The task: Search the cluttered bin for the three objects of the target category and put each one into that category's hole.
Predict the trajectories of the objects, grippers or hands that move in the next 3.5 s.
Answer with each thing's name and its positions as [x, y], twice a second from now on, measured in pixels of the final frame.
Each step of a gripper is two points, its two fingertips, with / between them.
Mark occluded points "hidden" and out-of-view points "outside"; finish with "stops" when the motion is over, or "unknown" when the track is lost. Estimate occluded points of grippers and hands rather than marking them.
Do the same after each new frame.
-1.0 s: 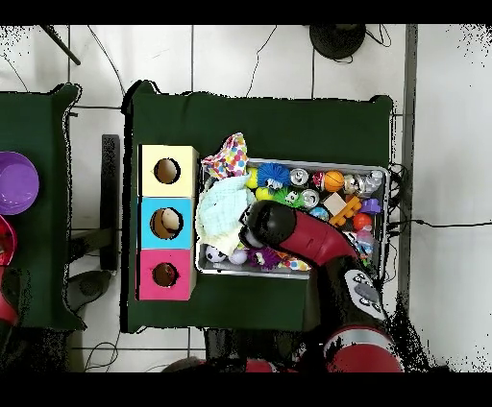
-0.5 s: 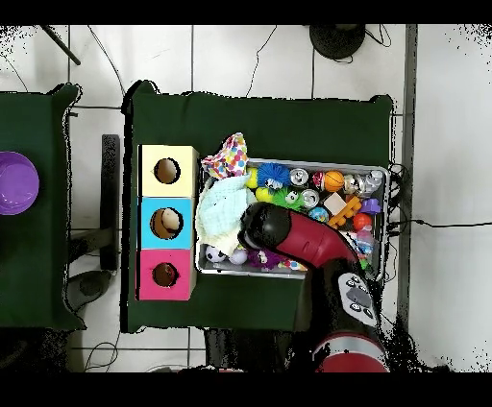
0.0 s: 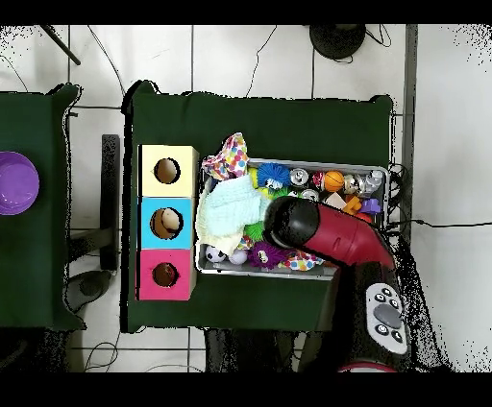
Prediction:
light blue cloth: [234, 205] [253, 206] [274, 205] [289, 205] stops
gripper: [294, 217]/[294, 217] [319, 210]/[319, 210] [349, 208]/[349, 208] [363, 207]/[363, 207] [363, 203]/[363, 203] [352, 196]/[352, 196] [338, 188]/[349, 195] [339, 189]/[353, 198]

